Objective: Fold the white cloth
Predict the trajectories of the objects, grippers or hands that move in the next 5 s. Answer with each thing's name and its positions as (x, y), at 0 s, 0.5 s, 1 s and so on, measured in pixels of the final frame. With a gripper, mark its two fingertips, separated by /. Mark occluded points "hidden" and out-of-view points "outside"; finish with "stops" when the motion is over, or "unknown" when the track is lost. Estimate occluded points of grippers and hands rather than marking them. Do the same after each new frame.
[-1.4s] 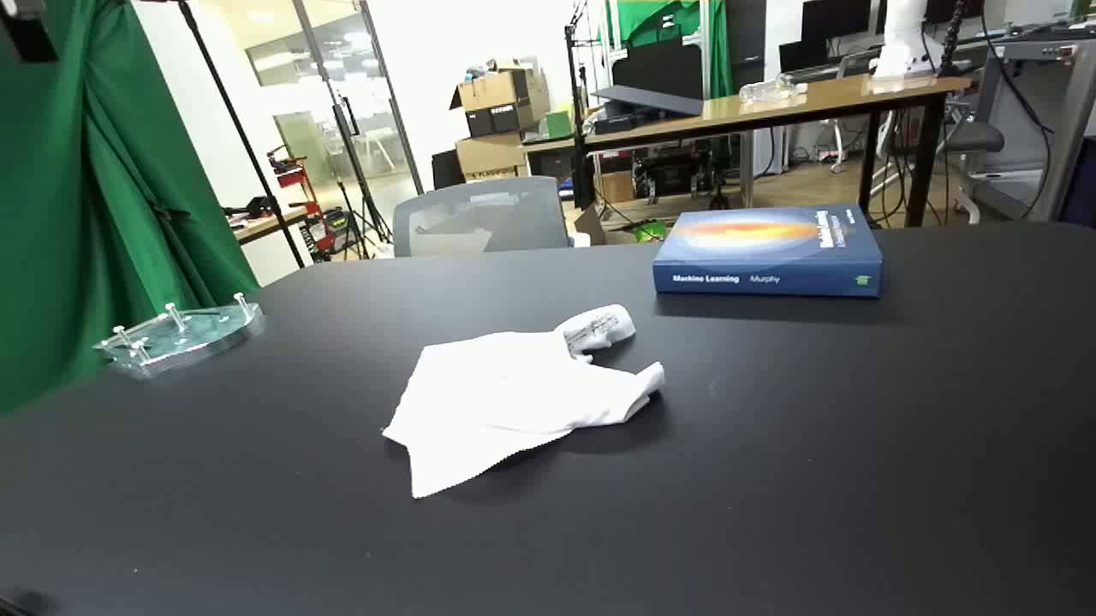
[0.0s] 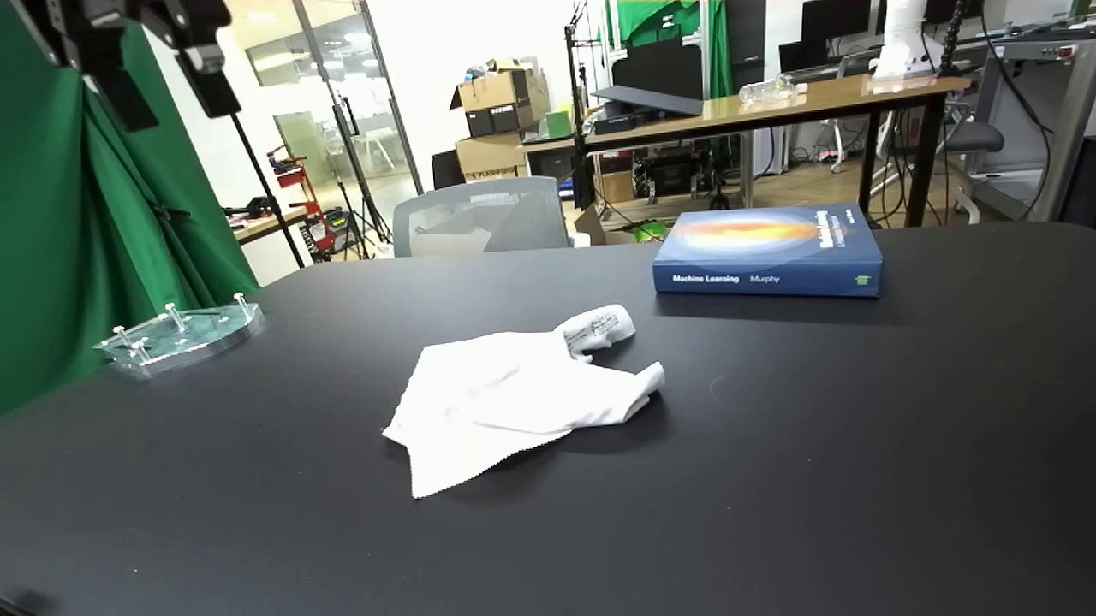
gripper: (224, 109)/(147, 123) (255, 122)/(181, 136) (359, 198)/(289, 197) (385, 232)/(317, 227) (414, 296)/(343, 288) (480, 313)/(409, 309) (481, 323)/(417, 319) (468, 340)/(407, 335) (454, 361)/(418, 357) (442, 357)/(438, 357) (445, 359)/(432, 358)

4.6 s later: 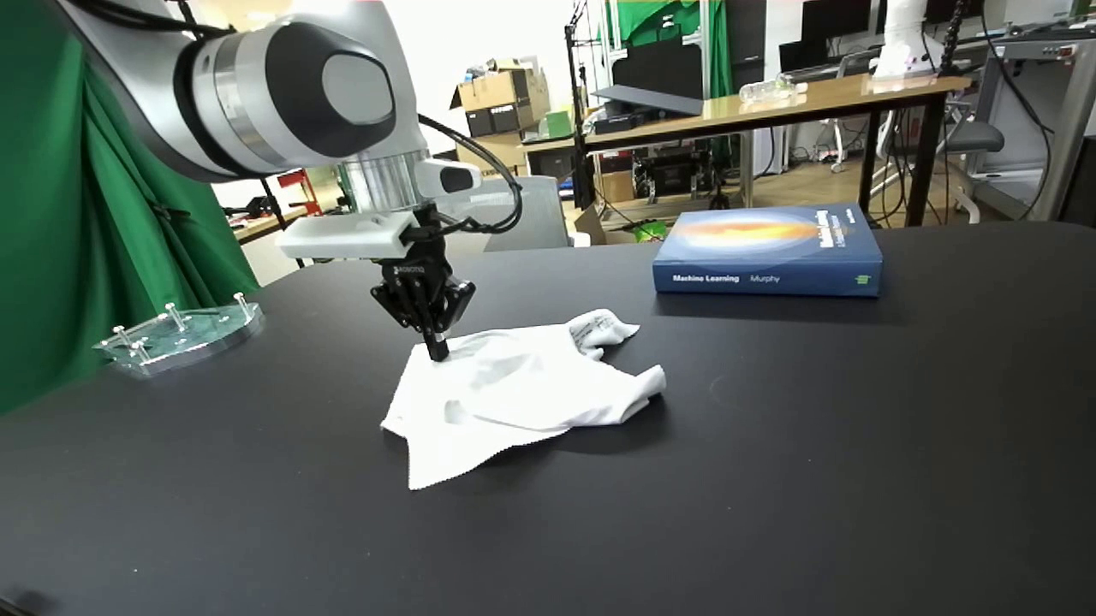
white cloth: (509, 390) (509, 390) (509, 390) (509, 390) (508, 389) (507, 387) (500, 382) (463, 364) (402, 347) (409, 354) (425, 371)
gripper: (441, 356)/(440, 356) (447, 360)/(427, 358) (451, 355)/(401, 352) (450, 356)/(389, 353) (454, 364)/(392, 361) (447, 371)/(411, 369) (434, 367)/(426, 366) (405, 326)/(397, 327) (358, 273)/(350, 274) (395, 300)/(388, 297) (446, 350)/(441, 344)

